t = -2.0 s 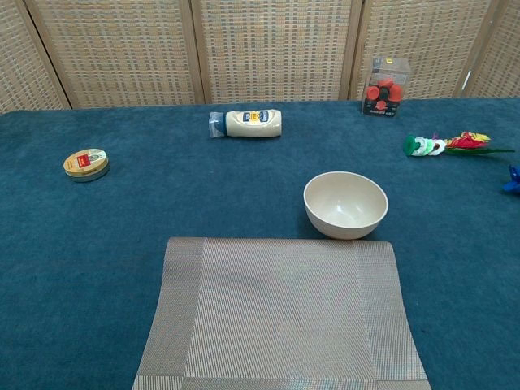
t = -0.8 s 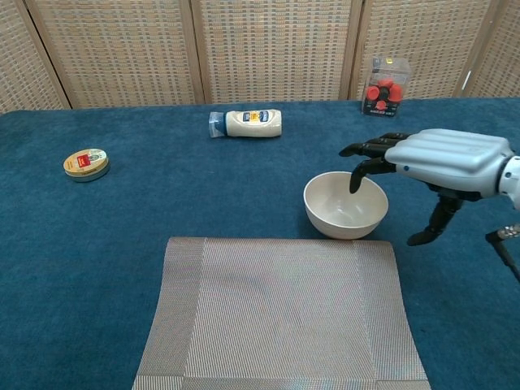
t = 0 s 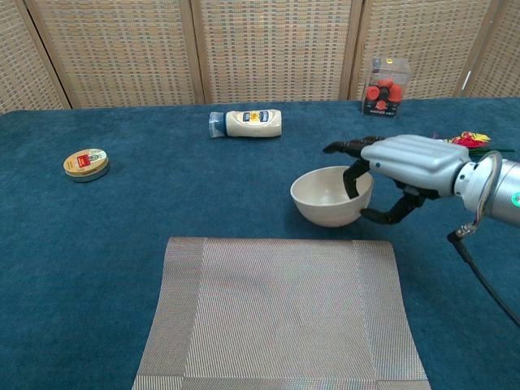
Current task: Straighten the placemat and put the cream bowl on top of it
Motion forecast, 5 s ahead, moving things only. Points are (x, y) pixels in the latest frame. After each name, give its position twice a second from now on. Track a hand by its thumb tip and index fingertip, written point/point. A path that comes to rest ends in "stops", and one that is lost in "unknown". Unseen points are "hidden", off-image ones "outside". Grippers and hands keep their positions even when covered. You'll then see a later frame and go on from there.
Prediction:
cream bowl: (331, 197) (453, 108) (489, 133) (484, 148) stops
left robot hand: outside outside outside outside outside outside (0, 358)/(90, 265) (58, 384)/(120, 353) (122, 388)/(165, 387) (150, 388)/(182, 388) (162, 388)/(171, 388)
right robot hand: (363, 212)/(353, 197) (475, 128)/(471, 108) (511, 147)/(508, 128) (518, 157)/(498, 136) (518, 158)/(489, 105) outside outside outside outside outside outside

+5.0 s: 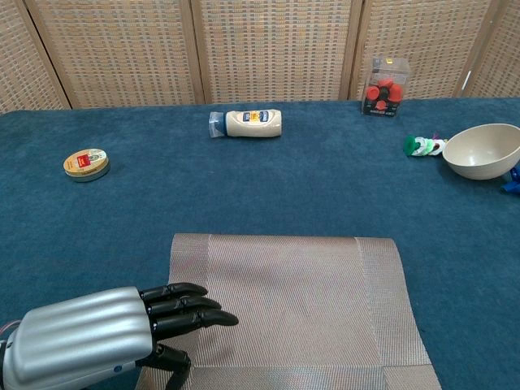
gray woven placemat: (287, 314) (291, 311) (289, 313) (288, 253) (241, 244) (228, 251) (228, 251) (228, 251) (228, 251) (227, 251) (210, 245)
left robot hand: (162, 388)/(171, 388) (157, 388)/(166, 387) (210, 256)/(214, 249) (191, 123)/(193, 115) (112, 118)/(110, 98) (55, 131)/(37, 59) outside outside outside outside outside
right robot hand: outside outside outside outside outside outside (499, 234)/(469, 179) (447, 289)/(370, 229) (402, 311)/(328, 253) (377, 306)/(310, 247) (341, 262)/(298, 236)

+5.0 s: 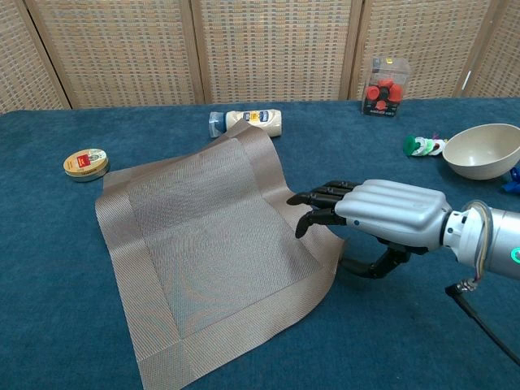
gray woven placemat: (210, 245) (212, 247) (222, 254) (307, 276) (349, 277) (335, 262) (331, 263) stops
left robot hand: outside outside outside outside outside outside outside outside (85, 223)/(138, 167) (160, 248)/(212, 209) (174, 259)/(224, 228)
right robot hand: (341, 262)/(298, 236) (353, 268)/(344, 269) (366, 279)/(359, 281) (459, 277)/(451, 272) (475, 225)/(465, 219) (408, 174)/(399, 171) (410, 164)/(339, 154) (517, 132)/(453, 24) outside outside outside

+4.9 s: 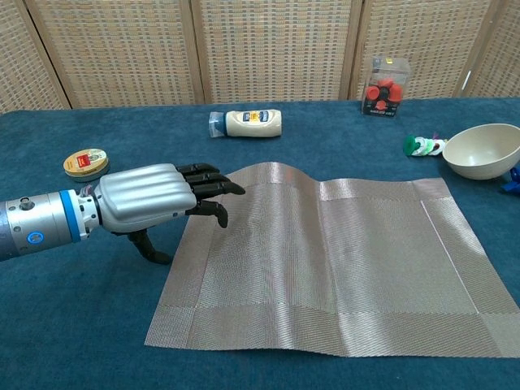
gray woven placemat: (331, 266) (335, 264) (336, 261) (340, 263) (341, 265) (318, 271) (275, 278) (251, 281) (246, 282) stops
left robot hand: (171, 260)/(223, 226) (185, 255)/(226, 234) (195, 245)/(227, 232) (198, 242)/(212, 243) (196, 240)/(202, 246) (161, 244)/(167, 250) (114, 253)/(121, 260) (80, 259)/(103, 249) (32, 272)/(115, 193) outside outside

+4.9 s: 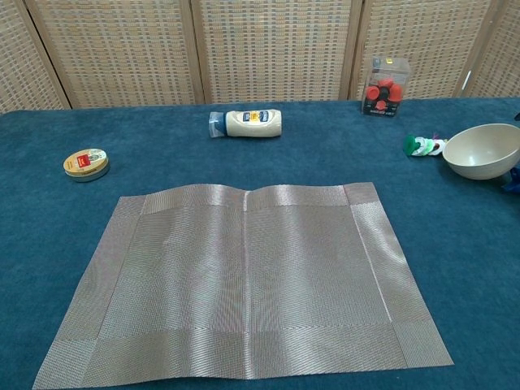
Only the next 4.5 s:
cream bowl: (483, 151) (486, 149) (472, 141) (391, 153) (280, 192) (219, 219) (237, 221) (249, 224) (253, 230) (253, 232)
right robot hand: (518, 175)/(516, 118) (518, 174)/(516, 147) (504, 167)/(501, 156) (429, 177)/(422, 163) (330, 206)/(318, 193) (269, 223)/(258, 213) (279, 230)/(236, 191) (338, 204)/(271, 137) (418, 157)/(341, 78) outside

